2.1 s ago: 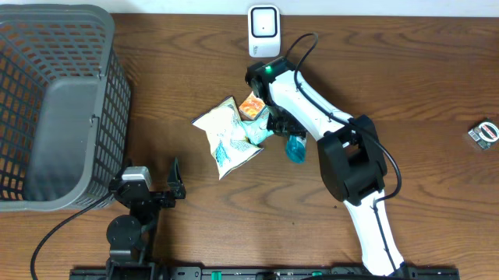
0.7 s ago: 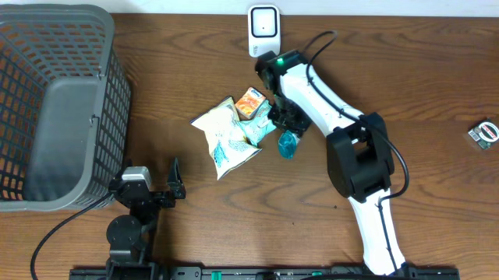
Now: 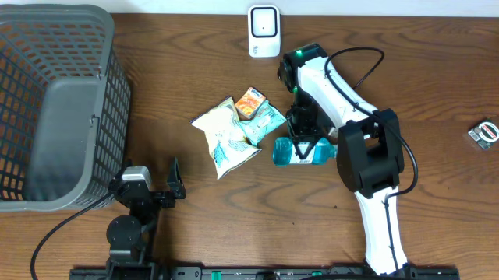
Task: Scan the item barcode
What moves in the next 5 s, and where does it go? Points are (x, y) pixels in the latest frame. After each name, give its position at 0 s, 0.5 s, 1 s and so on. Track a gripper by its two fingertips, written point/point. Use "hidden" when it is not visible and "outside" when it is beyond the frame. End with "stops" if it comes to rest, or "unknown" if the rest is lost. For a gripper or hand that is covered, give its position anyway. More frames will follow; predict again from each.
blue mouthwash bottle: (304, 152) (306, 131) (290, 86) (274, 41) (264, 19) (373, 43) hidden hidden hidden (465, 120) (465, 120)
small dark box with round label: (484, 134) (484, 134) (484, 134) (484, 134) (484, 134) (484, 134) (492, 141) (495, 143) stops
robot's right gripper: (301, 152)/(302, 155) (298, 126)/(300, 131) (257, 28)/(261, 34) (253, 10)/(256, 14) (262, 17)/(266, 20) (383, 33)/(388, 37) (471, 108)/(488, 114) (421, 61)/(456, 80) (264, 97)/(300, 93) (236, 134)/(265, 119) (245, 130)/(273, 122)

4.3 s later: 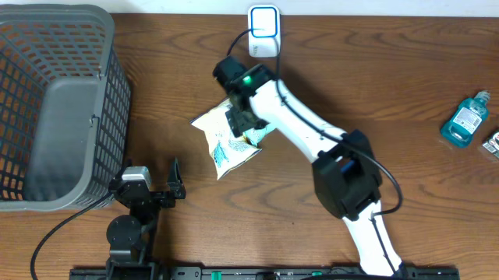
teal wipes packet: (262, 123) (264, 122) (266, 121) (266, 122) (263, 125) (269, 128) (275, 128) (278, 123) (269, 133) (259, 137) (260, 117)
robot's right gripper: (243, 127)/(274, 114) (240, 129)/(266, 116) (247, 112)/(279, 125) (239, 98)/(264, 106) (248, 109)/(268, 110) (262, 115)/(282, 111) (266, 126)/(289, 116) (268, 124)/(280, 116) (279, 123)/(279, 123) (256, 131)/(256, 131) (245, 117)/(245, 117)

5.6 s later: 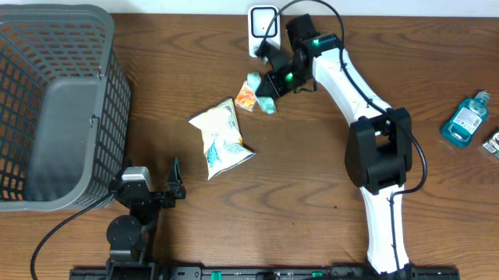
teal wipes packet: (261, 93) hidden hidden (286, 50) (391, 73) (444, 88) stops
robot's right gripper: (258, 90)/(258, 90) (255, 14)/(255, 14) outside (282, 32)/(282, 32) (404, 61)/(404, 61) (422, 67)/(460, 75) (266, 62)/(294, 65) (240, 98)/(258, 101) (251, 99)/(255, 100) (250, 97)/(261, 100) (246, 89)/(260, 92)

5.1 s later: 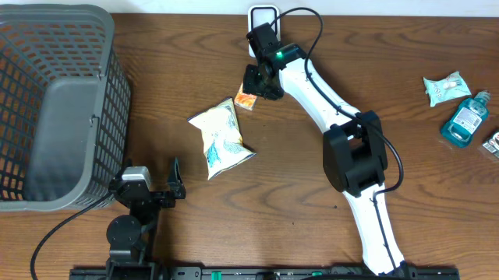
orange tissue pack: (248, 95) (248, 95) (248, 95) (249, 104) (260, 138) (283, 145) (290, 177) (297, 224) (292, 197) (277, 125) (274, 68)
robot's right gripper: (247, 87)/(262, 91) (248, 94)/(257, 97) (250, 97)/(259, 100) (253, 100)/(253, 100) (267, 141)/(267, 141) (288, 144)/(288, 144) (296, 172)/(296, 172) (304, 227)/(304, 227) (297, 198)/(297, 198) (284, 123)/(284, 123) (283, 66)/(283, 66)

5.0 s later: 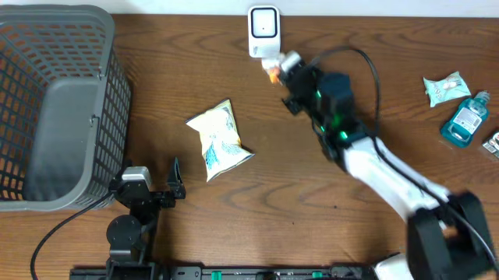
orange tissue pack: (274, 68) (260, 19) (263, 18) (262, 19) (262, 19) (295, 22) (376, 40) hidden (428, 116) stops
robot's right gripper: (283, 66)/(283, 66) (270, 19)/(270, 19) (274, 21)/(274, 21) (273, 22)/(273, 22) (268, 15)/(268, 15) (293, 19)/(293, 19) (397, 54)/(397, 54) (438, 90)/(459, 88) (377, 69)/(416, 70) (247, 90)/(277, 90) (199, 138)/(235, 130)

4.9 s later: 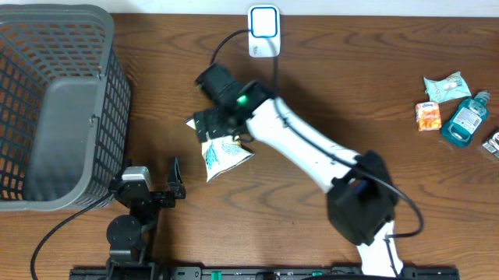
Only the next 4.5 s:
white snack bag: (219, 140) (221, 138) (234, 130) (248, 137) (262, 144) (272, 150) (284, 157) (303, 152) stops
robot's right gripper: (202, 131)/(238, 124) (220, 155)/(232, 152) (241, 137)/(242, 137) (244, 133)/(244, 133) (264, 121)/(279, 116) (262, 131)/(264, 130) (252, 166)/(282, 158) (271, 137)/(282, 135) (276, 140)/(290, 138) (264, 138)/(296, 133)

